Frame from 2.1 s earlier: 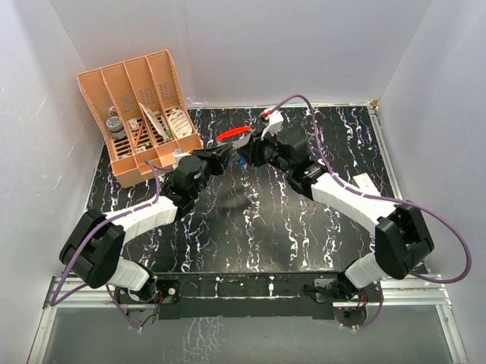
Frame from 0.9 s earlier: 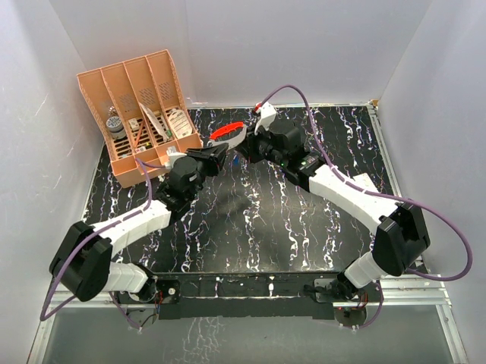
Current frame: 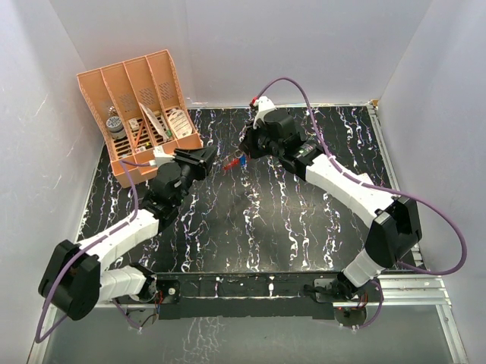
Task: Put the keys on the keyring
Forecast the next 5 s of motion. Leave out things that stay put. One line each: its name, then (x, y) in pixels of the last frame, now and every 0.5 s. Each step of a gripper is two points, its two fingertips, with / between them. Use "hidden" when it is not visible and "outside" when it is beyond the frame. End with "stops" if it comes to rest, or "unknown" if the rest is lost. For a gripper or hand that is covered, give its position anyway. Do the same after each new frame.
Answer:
red-handled metal keyring holder: (234, 159) (230, 155) (227, 153) (226, 149) (225, 148) (229, 148) (242, 152) (238, 154) (232, 161) (235, 161) (239, 162)
blue-tagged key: (242, 161) hidden (234, 155) (232, 155) hidden hidden (240, 167) (241, 168) (238, 162) (242, 160) (248, 162)
red-tagged key: hidden hidden (238, 158) (236, 154) (240, 155) (241, 161) (243, 169) (244, 166) (243, 164) (246, 161) hidden
robot's left gripper: (215, 150)/(215, 146) (221, 152)/(221, 149) (220, 152)/(220, 149) (230, 157)/(230, 153) (236, 155)/(236, 151) (230, 150)/(230, 146) (228, 146)/(228, 142) (224, 152)/(224, 148) (219, 154)/(219, 150) (225, 156)/(226, 149) (226, 158)/(226, 147)
robot's right gripper: (240, 145)/(242, 145) (235, 141)/(237, 141) (233, 140)/(235, 140) (231, 139)/(232, 138) (230, 138)/(231, 138) (234, 141)/(235, 141) (239, 151)/(240, 151) (237, 152)/(238, 152) (235, 150)/(237, 150) (239, 148)/(240, 147) (246, 149)/(247, 148)

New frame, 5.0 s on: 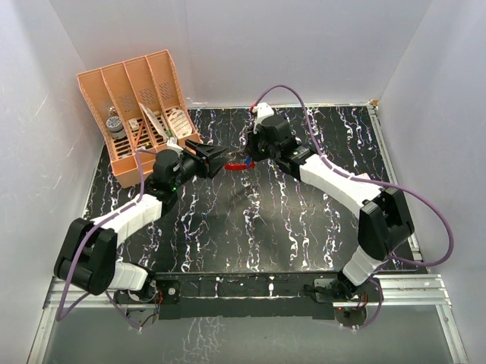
red-handled metal keyring holder: (239, 162) (242, 155) (242, 151) (241, 145) (241, 140) (239, 141) (237, 141) (238, 142) (240, 145) stops
blue-tagged key: (248, 162) (250, 157) (249, 158) (248, 156) (247, 155) (245, 158) (241, 161) (242, 164) (242, 167) (240, 167) (235, 165)
red-tagged key: hidden hidden hidden hidden (252, 156) (249, 158) (245, 160) hidden (245, 164) (243, 164) (239, 162)
robot's left gripper: (227, 158)/(226, 147) (233, 162)/(231, 149) (234, 154)/(234, 151) (235, 151)/(235, 150) (231, 144)/(231, 142) (228, 144)/(228, 143) (226, 147)/(226, 146) (227, 145)/(227, 144) (229, 149)/(230, 148) (229, 151)/(230, 150) (231, 146)/(231, 145)
robot's right gripper: (246, 149)/(247, 148) (245, 143)/(247, 142) (245, 146)/(246, 145) (247, 150)/(248, 149) (242, 145)/(243, 144) (240, 148)/(242, 148) (236, 151)/(238, 150) (237, 154)/(238, 153) (238, 158)/(240, 158) (238, 160)/(239, 160) (237, 156)/(239, 156)

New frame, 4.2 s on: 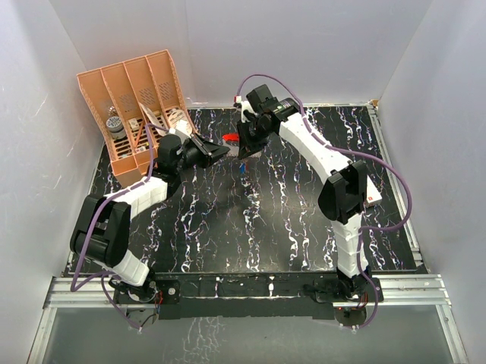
red-handled metal keyring holder: (240, 146) (238, 147) (236, 148) (234, 149) (230, 149) (228, 137) (227, 136) (227, 137) stops
blue-tagged key: (242, 168) (238, 166) (233, 163) (230, 160) (232, 152) (229, 140) (229, 139) (230, 140) (230, 141) (231, 143) (231, 145)
red-tagged key: (245, 165) (242, 163) (238, 162) (236, 160) (239, 154) (235, 146) (235, 144) (236, 145) (236, 146) stops
robot's left gripper: (229, 150)/(230, 149) (229, 151)/(230, 150) (233, 141)/(234, 138) (217, 127)/(221, 118) (204, 133)/(209, 124) (221, 150)/(227, 144) (220, 148)/(225, 146) (221, 144)/(228, 144) (221, 144)/(231, 146) (224, 146)/(231, 150) (228, 146)/(232, 149)
robot's right gripper: (238, 158)/(239, 158) (237, 160)/(239, 160) (235, 156)/(236, 156) (227, 153)/(228, 153) (234, 136)/(234, 137) (232, 126)/(232, 127) (231, 125)/(232, 126) (232, 128)/(232, 129) stops

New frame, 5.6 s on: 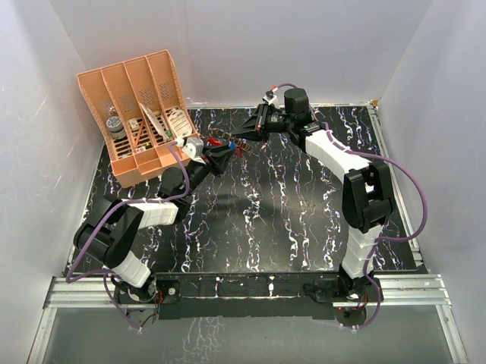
red-handled metal keyring holder: (228, 141) (227, 142) (228, 148) (234, 158) (235, 160) (230, 156) (237, 160) (240, 162) (239, 159) (241, 159) (239, 162)
blue-tagged key: (232, 146) (233, 149) (230, 150) (227, 156) (224, 153) (228, 149) (232, 154) stops
red-tagged key: (238, 152) (238, 152) (233, 158) hidden hidden (228, 168) (230, 173) hidden (231, 172) (234, 172) (233, 176)
robot's left gripper: (231, 145)/(235, 148) (232, 142)/(232, 143) (230, 143)/(231, 143) (227, 147)/(228, 148) (225, 144)/(226, 145) (230, 140)/(231, 140) (234, 144)/(235, 145) (235, 145)/(236, 146) stops
robot's right gripper: (233, 133)/(233, 134) (232, 135)/(233, 136) (233, 136)/(234, 138) (235, 135)/(236, 138) (252, 138)/(257, 138) (246, 148)/(251, 144) (244, 147)/(248, 142) (241, 154)/(244, 149) (236, 160)/(238, 155) (238, 156)/(240, 152) (240, 153)/(242, 149)

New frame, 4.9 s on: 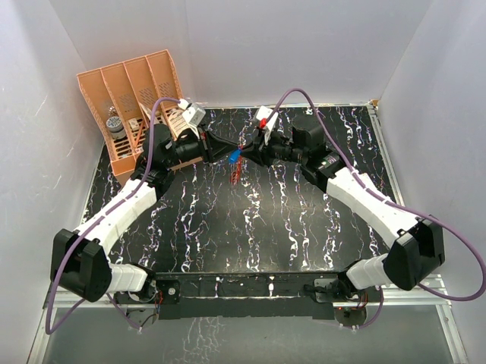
red-handled metal keyring holder: (238, 162) (240, 162) (242, 160) (243, 157) (244, 154) (243, 150) (242, 147) (240, 145) (240, 145) (246, 143) (249, 146)
blue-tagged key: (235, 155) (235, 155) (233, 152) (229, 149) (230, 148) (230, 146) hidden (243, 150) (242, 153) hidden hidden
red-tagged key: (233, 177) (231, 174) (230, 172) hidden hidden hidden hidden hidden hidden (237, 160) (235, 162)
robot's left gripper: (238, 146)/(238, 146) (240, 145)/(240, 145) (231, 139)/(231, 140) (230, 139)/(231, 139) (231, 137)/(231, 137) (232, 133)/(232, 133) (232, 132)/(233, 132) (236, 132)/(236, 132) (236, 134)/(236, 134) (237, 137)/(237, 137) (238, 139)/(238, 139)
robot's right gripper: (240, 152)/(242, 148) (239, 153)/(240, 151) (242, 149)/(243, 147) (242, 146)/(243, 145) (240, 140)/(241, 139) (235, 138)/(236, 136) (234, 135)/(235, 134) (231, 131)/(232, 130) (232, 133)/(233, 132) stops

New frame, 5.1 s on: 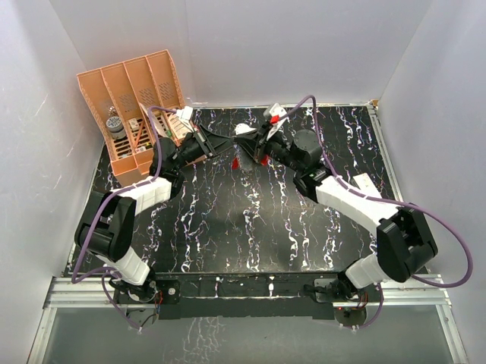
red-handled metal keyring holder: (250, 147) (245, 158) (243, 159) (242, 160) (239, 161) (243, 157) (242, 152) (241, 151) (241, 149) (242, 144) (242, 140)
robot's right gripper: (235, 137)/(236, 136) (240, 143)/(241, 142) (240, 143)/(241, 142) (239, 143)/(240, 142) (239, 143)/(240, 142) (238, 143)/(241, 140) (242, 146)/(249, 139) (238, 155)/(245, 149) (234, 153)/(244, 148) (239, 151)/(243, 150) (246, 146)/(249, 145)

